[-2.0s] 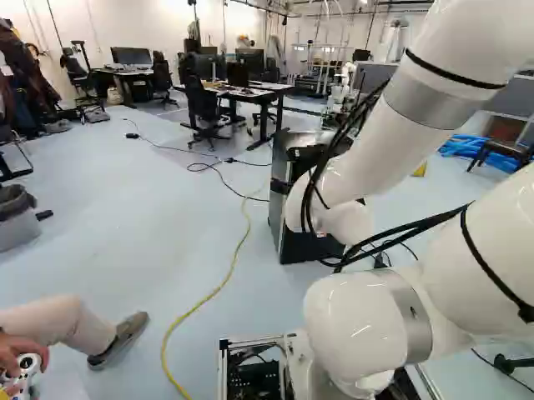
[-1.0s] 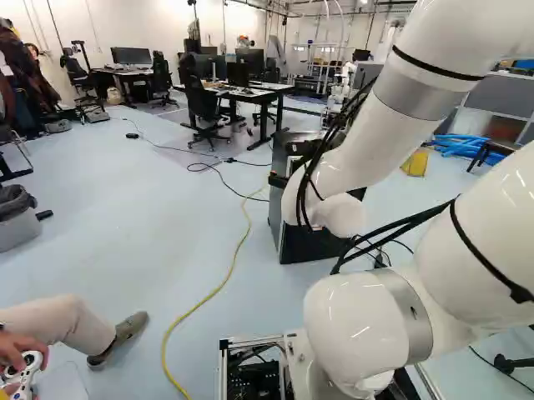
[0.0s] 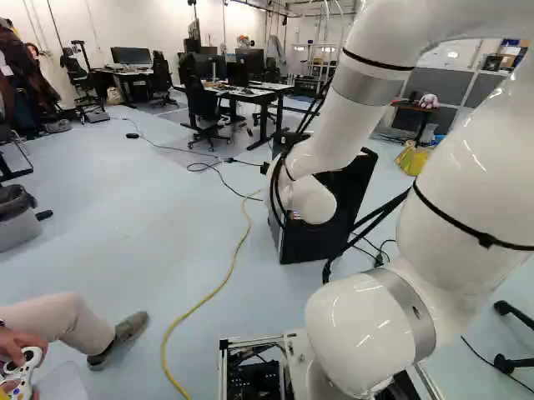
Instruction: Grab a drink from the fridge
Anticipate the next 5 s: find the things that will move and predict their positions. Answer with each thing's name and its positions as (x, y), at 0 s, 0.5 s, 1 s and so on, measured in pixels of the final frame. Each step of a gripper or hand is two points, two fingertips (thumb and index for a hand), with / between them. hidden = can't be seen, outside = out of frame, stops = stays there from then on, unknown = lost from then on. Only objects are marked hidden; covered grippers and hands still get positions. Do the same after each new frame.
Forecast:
human hand on the left: (18, 383)/(38, 393) (21, 367)/(41, 380) (36, 353)/(55, 365) (47, 345)/(66, 357) (56, 338)/(76, 351) stops
human hand on the right: (20, 362)/(43, 358) (23, 351)/(45, 346) (38, 339)/(59, 331) (49, 331)/(70, 322) (58, 325)/(79, 315) (61, 323)/(81, 314) (61, 323)/(82, 317) stops
robot's right gripper: (268, 164)/(303, 168) (268, 162)/(301, 166) (271, 165)/(303, 172) (274, 170)/(305, 178) (278, 175)/(308, 184) (279, 178)/(307, 188) (280, 180)/(307, 191) (281, 178)/(306, 190) (277, 174)/(301, 187) stops

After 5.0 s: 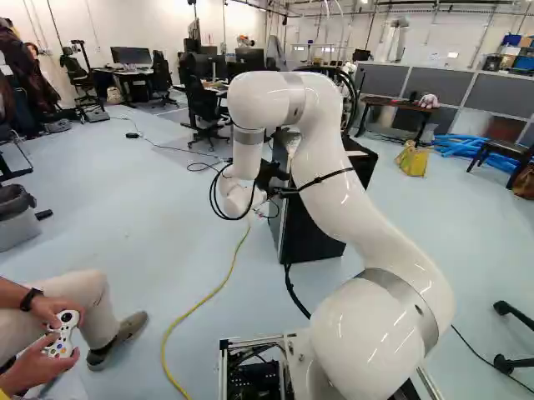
robot's right gripper: (280, 172)/(303, 186) (283, 171)/(306, 185) (285, 171)/(308, 185) (288, 170)/(310, 185) (288, 170)/(311, 185) (289, 170)/(311, 185) (291, 170)/(313, 185) (292, 171)/(314, 186) (294, 173)/(316, 188) (297, 176)/(320, 192) (301, 181)/(324, 197)

